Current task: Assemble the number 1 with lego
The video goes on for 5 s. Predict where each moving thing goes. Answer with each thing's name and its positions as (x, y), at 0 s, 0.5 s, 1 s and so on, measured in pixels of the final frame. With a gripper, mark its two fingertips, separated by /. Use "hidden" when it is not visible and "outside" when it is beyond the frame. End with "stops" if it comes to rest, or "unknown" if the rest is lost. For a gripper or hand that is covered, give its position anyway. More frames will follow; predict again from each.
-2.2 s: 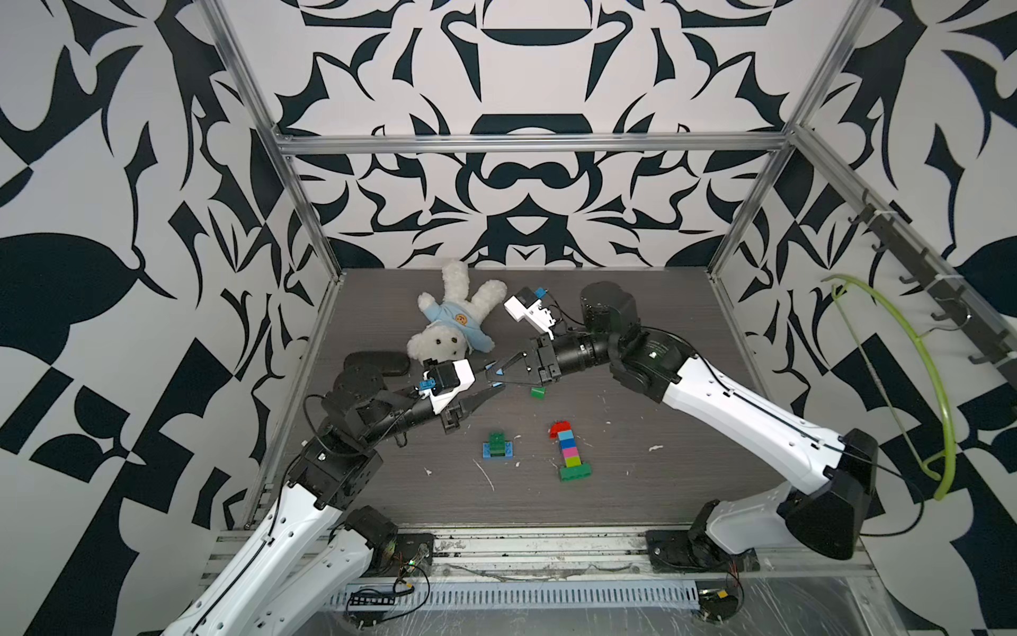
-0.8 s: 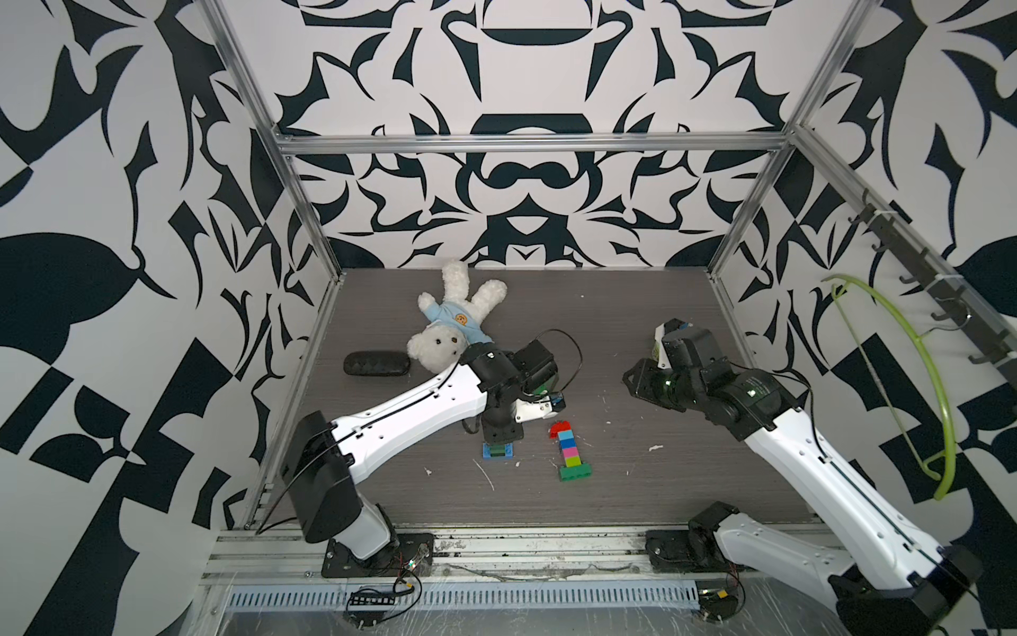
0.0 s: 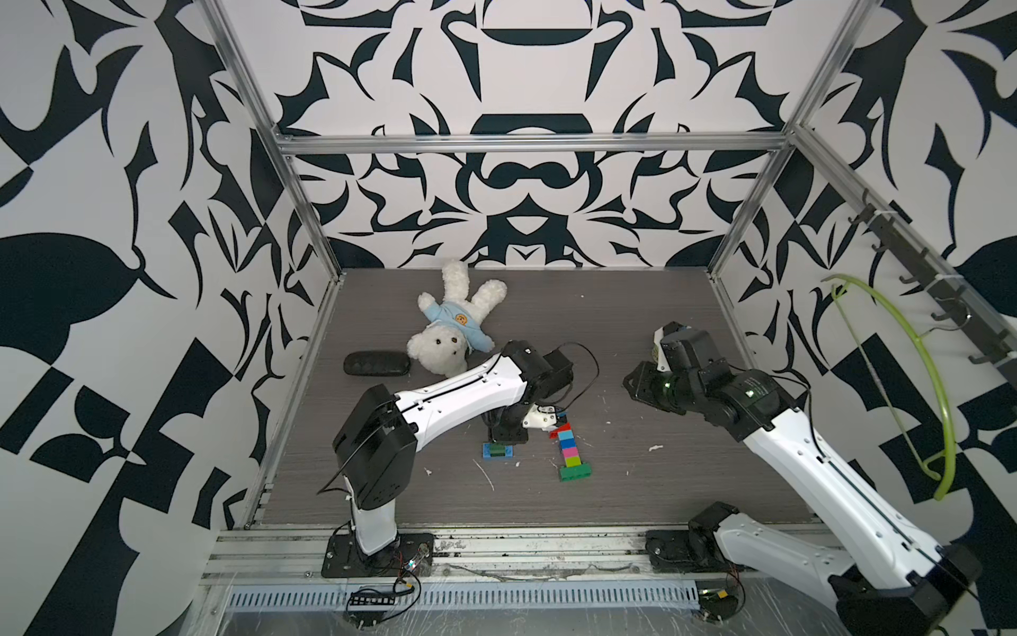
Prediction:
robot's left gripper: (497, 425)/(498, 442) (497, 426)/(498, 444) (494, 427)/(495, 449) (505, 409)/(512, 447) (459, 395)/(502, 407) (444, 431)/(475, 413) (458, 432)/(484, 414) (459, 434)/(484, 416) (458, 433)/(481, 415) stops
robot's right gripper: (623, 380)/(634, 385) (623, 382)/(634, 387) (623, 382)/(633, 387) (620, 384)/(631, 388) (541, 422)/(561, 422) (505, 432)/(521, 432) (499, 434)/(512, 434) (494, 436)/(504, 436) stops

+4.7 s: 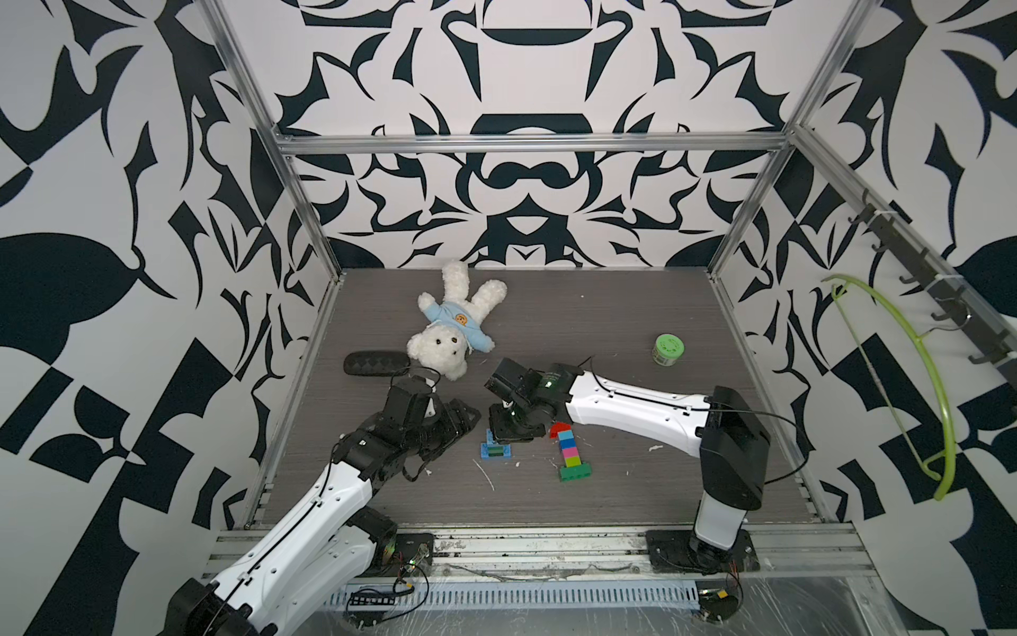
small green lego brick: hidden hidden (539, 388) (536, 388) hidden (529, 383) (529, 383) (528, 383) (527, 384) (526, 385) (515, 388)
robot's left gripper: (456, 433)/(479, 414) (451, 426)/(477, 407) (450, 421)/(477, 403) (447, 420)/(475, 402) (446, 419)/(474, 402) (441, 417)/(472, 398) (433, 411)/(467, 392) (429, 407)/(464, 388) stops
robot's right gripper: (493, 438)/(502, 438) (491, 429)/(510, 426) (539, 384)/(560, 388) (524, 388)/(545, 394) (501, 384)/(520, 390) (523, 365)/(535, 353) (540, 390)/(539, 369) (534, 388)/(532, 370) (527, 386)/(525, 373) (526, 387)/(525, 377) (522, 372)/(523, 360)

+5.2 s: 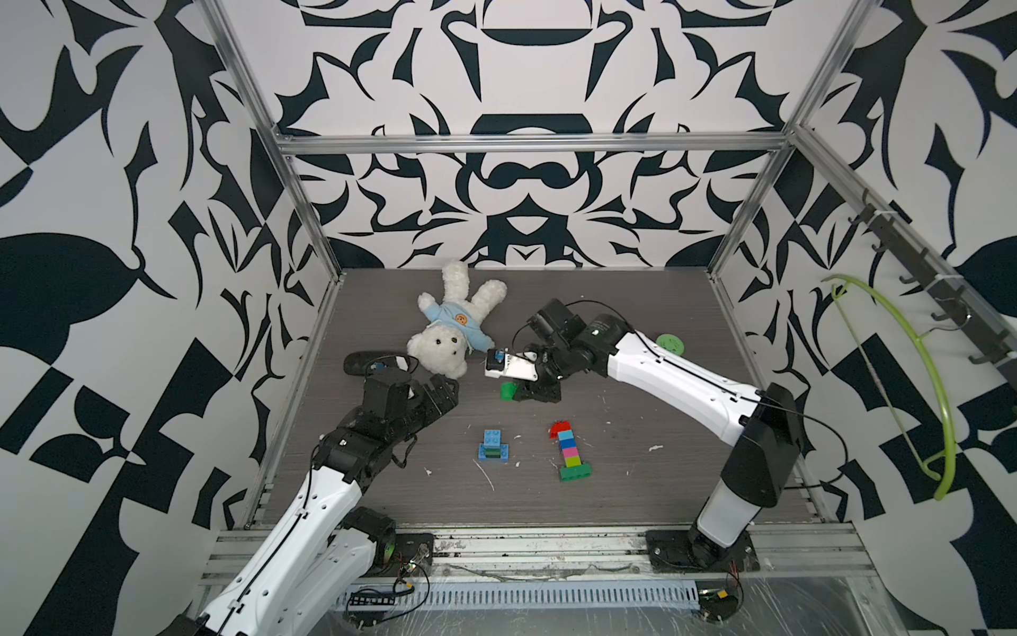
small green lego brick: (510, 390) (501, 411) (491, 432) stops
robot's left gripper: (425, 406)/(457, 384) (421, 421)/(450, 394) (420, 424)/(447, 396) (419, 424)/(446, 396) (417, 424)/(444, 396) (416, 425)/(443, 397) (416, 427)/(443, 399) (412, 433)/(440, 405) (410, 434)/(439, 405) (429, 437)/(458, 413) (459, 449)/(482, 434)
robot's right gripper: (513, 396)/(513, 383) (494, 443)/(495, 429) (489, 439)/(491, 425) (490, 443)/(491, 429) (489, 441)/(488, 427) (488, 441)/(487, 428) (488, 441)/(487, 428) (489, 441)/(489, 427) (486, 443)/(488, 423) (488, 428)/(506, 409) (491, 431)/(505, 431)

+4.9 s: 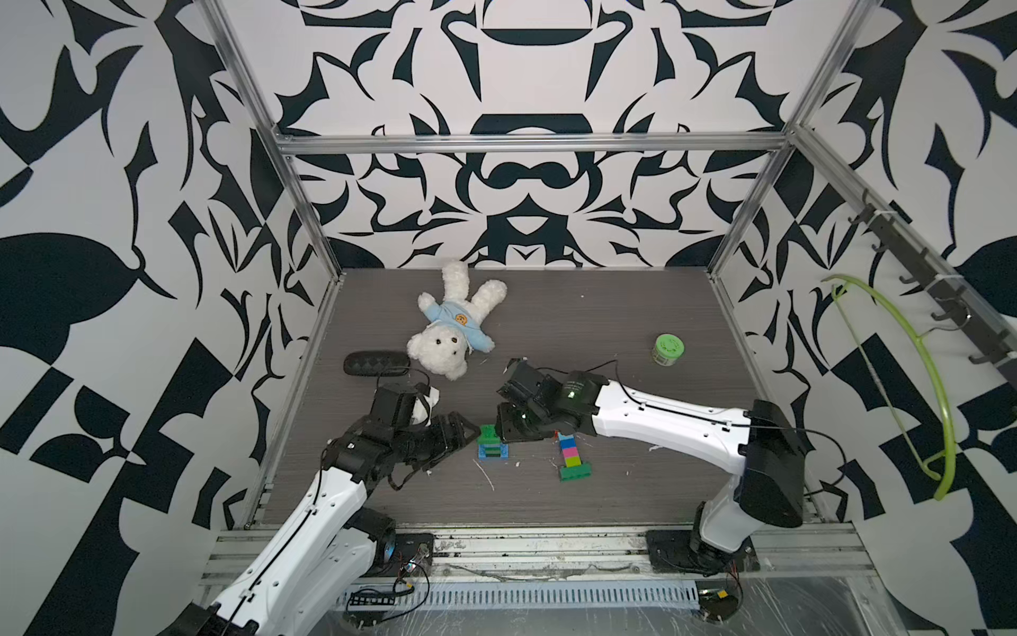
small light blue lego brick: (493, 440) (493, 441) (494, 442) (494, 442) (493, 443) (493, 443) (494, 444) hidden hidden (496, 428) (496, 416)
small green lego brick: (491, 434) (491, 436) (491, 437) (491, 439) (492, 437) (492, 436) (493, 436) (492, 435) (490, 433) (493, 421) (495, 407)
robot's left gripper: (455, 447)/(479, 432) (466, 447)/(486, 434) (468, 445)/(486, 433) (470, 443)/(487, 432) (464, 433)/(488, 419) (441, 427)/(465, 413) (428, 421)/(452, 410) (422, 416)/(449, 406) (421, 415)/(450, 406) (424, 412)/(455, 406) (455, 408)/(485, 413)
robot's right gripper: (495, 429)/(509, 428) (491, 435)/(504, 435) (493, 436)/(506, 436) (493, 436)/(506, 437) (499, 423)/(526, 415) (504, 459)/(527, 442) (505, 446)/(516, 418) (495, 456)/(501, 429) (487, 446)/(491, 427) (492, 431)/(495, 420) (492, 409)/(496, 404)

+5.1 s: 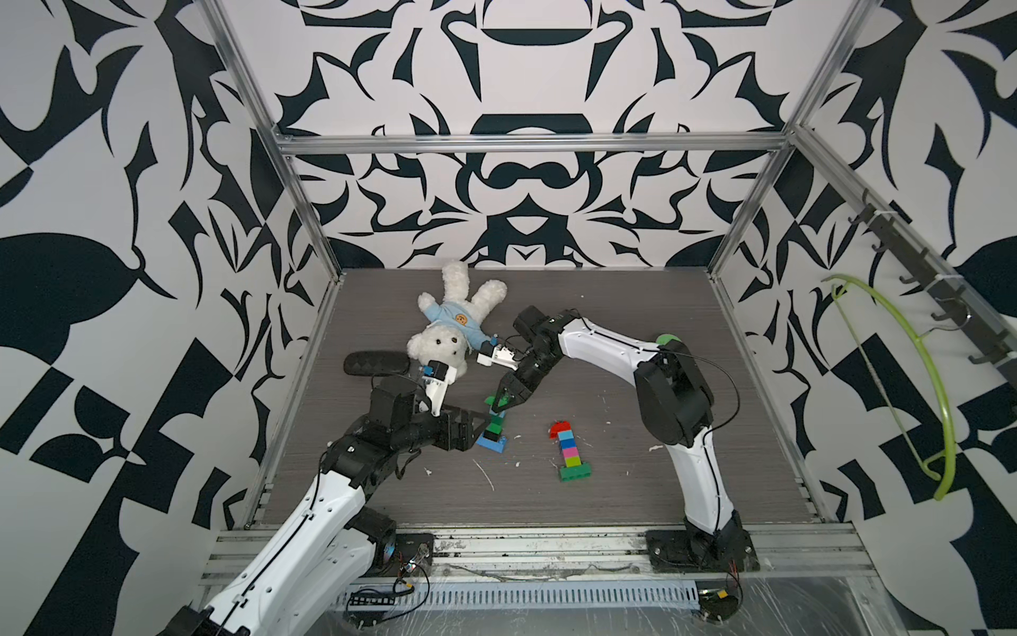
small light blue lego brick: (496, 413) (496, 412) hidden hidden hidden hidden hidden (534, 350) (529, 365) (524, 384) (518, 402)
small green lego brick: (496, 404) (499, 402) (499, 400) (499, 399) hidden hidden hidden (537, 340) (532, 356) (526, 376) (520, 396)
robot's left gripper: (460, 411)/(490, 419) (477, 418)/(507, 435) (475, 416)/(500, 430) (477, 417)/(497, 428) (477, 411)/(496, 421) (478, 410)/(494, 418) (480, 408)/(493, 416) (482, 411)/(495, 417) (497, 411)/(511, 418) (485, 413)/(515, 428) (414, 376)/(455, 366)
robot's right gripper: (491, 409)/(495, 404) (489, 410)/(493, 407) (487, 408)/(491, 406) (486, 405)/(490, 403) (485, 399)/(489, 398) (486, 390)/(489, 391) (486, 384)/(489, 385) (514, 358)/(519, 357) (554, 345)/(562, 343) (559, 353)/(568, 351) (514, 399)/(522, 390)

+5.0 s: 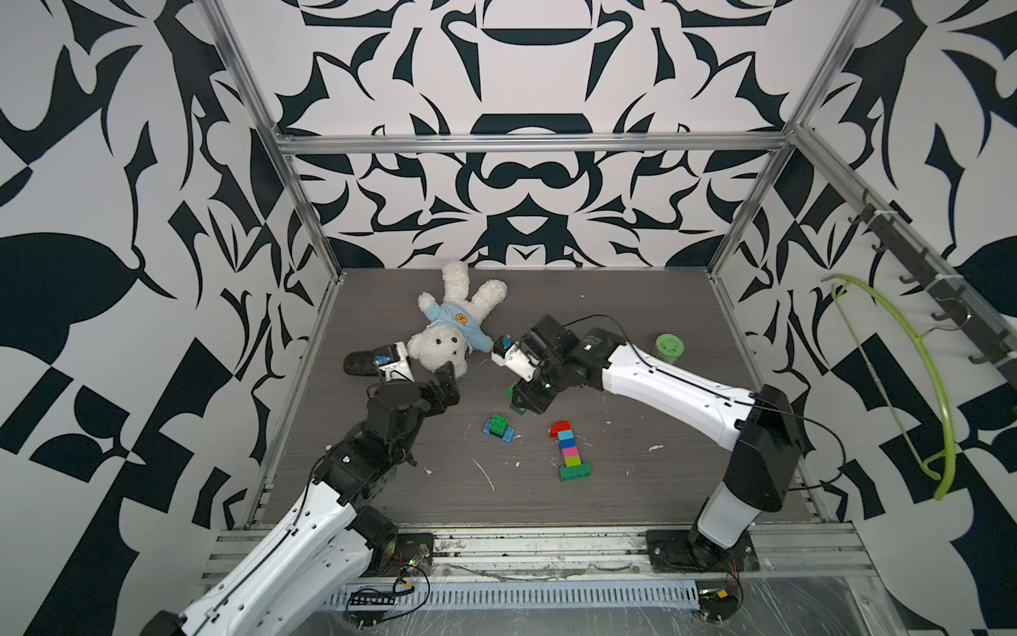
small green lego brick: (520, 396) (500, 413) stops
robot's left gripper: (414, 376)/(456, 366) (399, 416)/(430, 387) stops
robot's right gripper: (514, 399)/(522, 390) (492, 418)/(499, 407) (489, 419)/(495, 408) (488, 419)/(494, 408) (487, 421)/(493, 409) (484, 418)/(489, 406) (488, 422)/(494, 410) stops

